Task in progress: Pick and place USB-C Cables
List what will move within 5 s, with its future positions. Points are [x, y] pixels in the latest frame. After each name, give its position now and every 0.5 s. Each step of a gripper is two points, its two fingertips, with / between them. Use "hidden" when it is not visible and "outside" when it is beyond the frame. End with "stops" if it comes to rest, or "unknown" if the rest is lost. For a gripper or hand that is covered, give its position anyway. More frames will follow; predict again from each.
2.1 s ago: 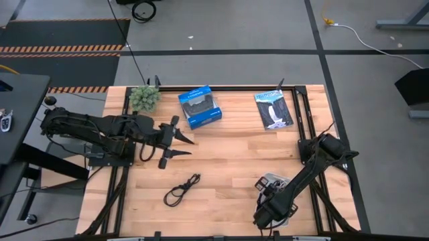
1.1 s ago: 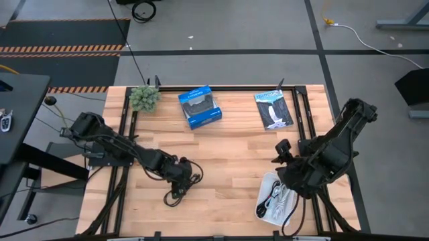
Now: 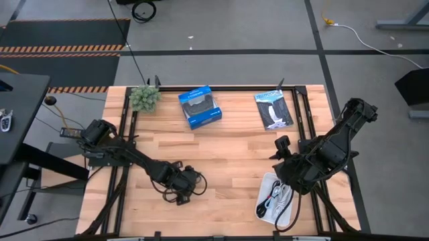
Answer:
black bundled cable: [182, 189] [217, 171] [239, 159] [241, 157] [242, 153] [244, 157] [255, 180] [269, 198] [288, 187] stops
white plastic bin: [276, 199] [276, 199] [276, 199] [276, 199] [276, 199] [276, 199] [276, 199] [278, 197] [288, 191] [294, 193] [293, 194]
robot's left gripper: [186, 182]/[187, 188] [215, 169]/[216, 174] [240, 156]/[241, 162] [244, 154]/[244, 160] [245, 149]/[246, 155] [240, 148]/[241, 158] [225, 154]/[225, 168] [224, 153]/[225, 165] [221, 154]/[220, 165] [218, 155]/[217, 165] [216, 160]/[215, 170]
robot's right gripper: [273, 166]/[270, 159] [267, 165]/[267, 157] [257, 164]/[258, 154] [248, 165]/[249, 150] [242, 160]/[242, 149] [244, 155]/[244, 153] [257, 187]/[257, 184] [271, 191]/[270, 189] [280, 203]/[279, 201] [282, 206]/[280, 202] [288, 200]/[286, 192]

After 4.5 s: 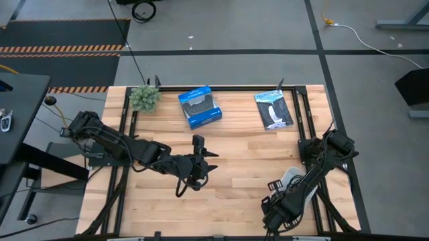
robot's left gripper: [218, 155]/[217, 165] [216, 160]/[215, 170] [213, 163]/[212, 173] [205, 157]/[205, 163] [194, 146]/[195, 152] [185, 124]/[188, 129] [172, 118]/[174, 123] [163, 116]/[166, 121] [167, 124]/[169, 129] stops
robot's right gripper: [282, 206]/[280, 202] [288, 200]/[286, 192] [272, 179]/[271, 173] [272, 162]/[272, 158] [268, 154]/[268, 150] [265, 142]/[265, 141] [269, 140]/[269, 140] stops

